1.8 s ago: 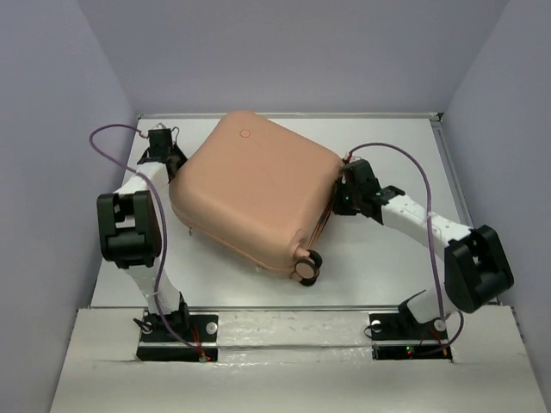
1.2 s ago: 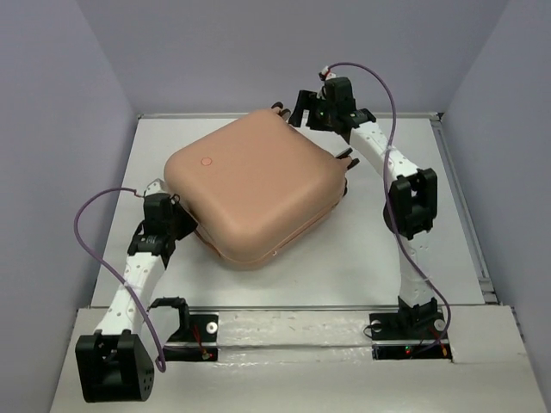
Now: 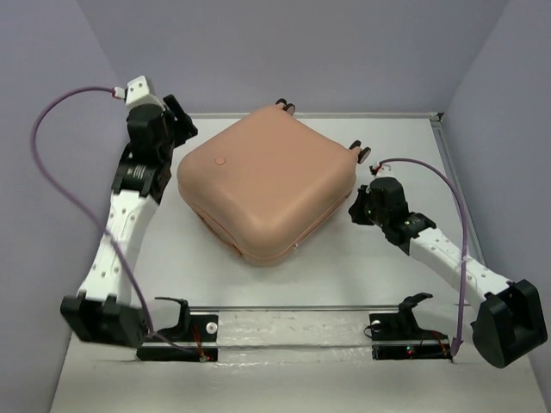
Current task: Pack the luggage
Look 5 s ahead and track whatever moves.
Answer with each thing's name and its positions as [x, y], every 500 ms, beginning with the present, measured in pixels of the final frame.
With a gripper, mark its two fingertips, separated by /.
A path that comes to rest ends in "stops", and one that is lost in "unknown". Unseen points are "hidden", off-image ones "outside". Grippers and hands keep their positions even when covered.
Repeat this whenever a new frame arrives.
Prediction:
peach hard-shell suitcase: [267, 183] [266, 182] [269, 182] [270, 181] [269, 180] [260, 178] [246, 176] stops
robot's left gripper: [167, 128]/[188, 118] [176, 141]/[192, 131] [185, 187]/[199, 176] [179, 195]/[198, 183] [197, 153]/[207, 150] [302, 240]/[308, 245] [280, 262]/[287, 264] [265, 249]/[273, 250] [263, 250]/[271, 251] [261, 248]/[269, 249] [261, 240]/[269, 240]
robot's right gripper: [350, 209]/[350, 209] [339, 210]/[339, 210] [337, 181]/[337, 181] [322, 150]/[332, 152] [340, 150]/[344, 151] [342, 210]/[342, 210] [311, 219]/[311, 219] [309, 220]/[318, 215] [304, 215]/[310, 208] [302, 214]/[303, 212] [311, 217]/[311, 217]

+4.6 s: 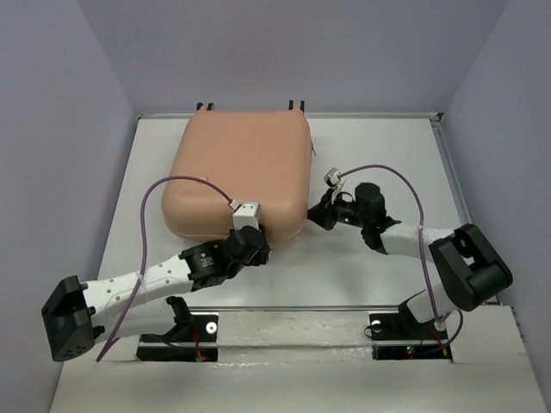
peach hard-shell suitcase: [240, 176] [245, 172] [249, 168] [254, 164] [254, 164] [254, 164] [254, 164] [257, 161] stops
robot's left gripper: [260, 246]/[268, 247] [263, 238]/[271, 239] [270, 228]/[278, 229] [272, 220]/[280, 221] [275, 228]/[284, 229] [280, 229]/[289, 230] [279, 227]/[287, 228] [284, 219]/[292, 221] [286, 214]/[295, 216] [283, 217]/[291, 218] [294, 224]/[302, 225]
robot's right gripper: [302, 214]/[302, 214] [313, 221]/[313, 221] [280, 277]/[280, 277] [306, 236]/[315, 234] [312, 223]/[322, 219] [309, 217]/[316, 214] [313, 212]/[315, 211] [307, 228]/[307, 228] [316, 237]/[316, 237] [320, 214]/[329, 210] [319, 209]/[327, 204]

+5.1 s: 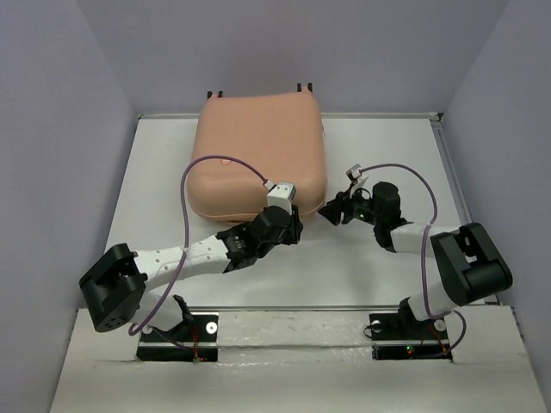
robot's left gripper: [294, 224]/[302, 226] [297, 219]/[305, 221] [296, 214]/[304, 215] [292, 214]/[301, 216] [288, 214]/[296, 215] [283, 213]/[292, 215] [277, 197]/[285, 198] [269, 210]/[277, 211] [274, 213]/[283, 213] [278, 208]/[286, 208] [279, 203]/[288, 205]
robot's right gripper: [318, 209]/[325, 203] [317, 205]/[319, 203] [321, 206]/[321, 206] [320, 212]/[320, 212] [312, 214]/[312, 214] [311, 222]/[311, 222] [300, 251]/[309, 245] [312, 218]/[323, 212] [308, 208]/[318, 201] [309, 202]/[309, 202] [309, 205]/[309, 205]

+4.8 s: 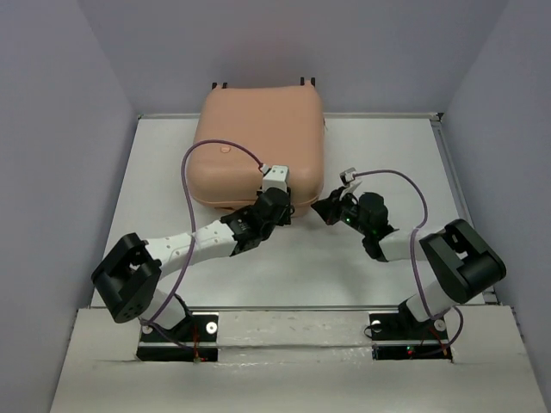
peach hard-shell suitcase: [258, 151] [258, 151] [260, 153] [263, 161] [264, 165] [265, 165] [267, 167] [270, 170] [278, 171] stops
robot's left gripper: [280, 204]/[288, 205] [278, 204]/[286, 206] [281, 207]/[289, 209] [274, 196]/[293, 199] [161, 159]/[173, 150] [164, 166]/[172, 157] [190, 149]/[198, 142] [196, 151]/[207, 142] [195, 148]/[209, 139] [204, 179]/[215, 168] [212, 220]/[227, 212]
robot's right gripper: [310, 203]/[310, 203] [305, 212]/[305, 212] [308, 218]/[308, 218] [302, 226]/[302, 226] [299, 237]/[299, 237] [297, 237]/[297, 237] [280, 239]/[280, 239] [281, 246]/[286, 241] [335, 222]/[335, 222] [347, 177]/[347, 177] [329, 144]/[340, 144]

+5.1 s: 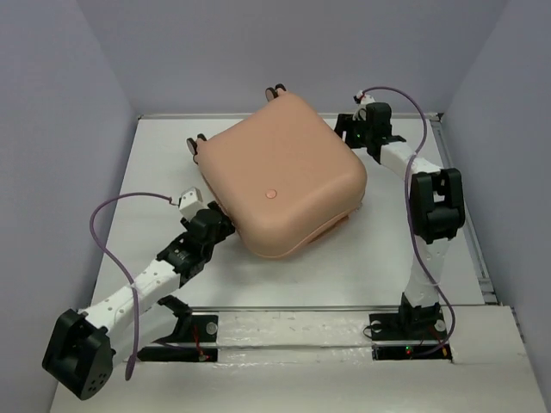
robot's left gripper: [214, 226]/[230, 218] [176, 149]/[200, 133] [181, 154]/[198, 136] [194, 153]/[205, 134] [197, 143]/[200, 131] [191, 103]/[195, 91] [187, 121]/[193, 109] [182, 139]/[190, 127] [176, 137]/[191, 117] [206, 107]/[227, 99] [314, 268]/[326, 276]
robot's right gripper: [326, 139]/[342, 139] [323, 127]/[342, 127] [328, 152]/[349, 150] [331, 159]/[352, 156] [335, 162]/[357, 160] [337, 158]/[358, 157] [336, 158]/[357, 158] [336, 161]/[357, 161] [337, 160]/[358, 161] [352, 167]/[374, 167] [367, 210]/[373, 211]

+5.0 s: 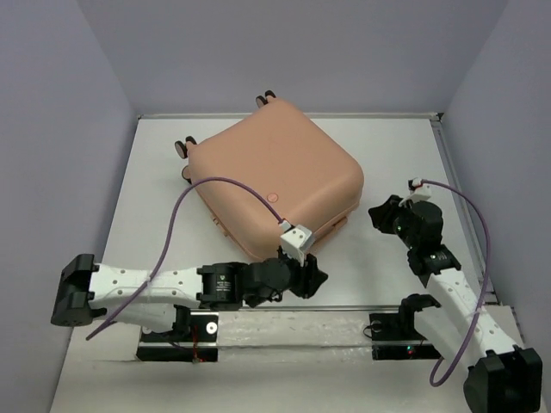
peach hard-shell suitcase: [274, 182] [274, 181] [272, 179] [261, 173] [257, 170] [257, 170] [257, 170] [262, 167] [267, 164] [271, 162] [274, 167]
robot's left gripper: [316, 264]/[327, 272] [313, 277]/[324, 283] [310, 271]/[321, 276] [285, 246]/[297, 247] [283, 250]/[294, 252] [259, 257]/[280, 256] [243, 258]/[261, 252] [248, 242]/[265, 237] [253, 238]/[270, 233] [258, 235]/[274, 231] [252, 238]/[274, 235]
robot's right gripper: [369, 208]/[374, 209] [360, 209]/[368, 208] [347, 212]/[358, 209] [330, 209]/[339, 202] [331, 207]/[340, 202] [330, 207]/[334, 204] [328, 209]/[328, 209] [326, 220]/[326, 220] [322, 226]/[322, 226] [293, 231]/[293, 231] [271, 242]/[271, 242]

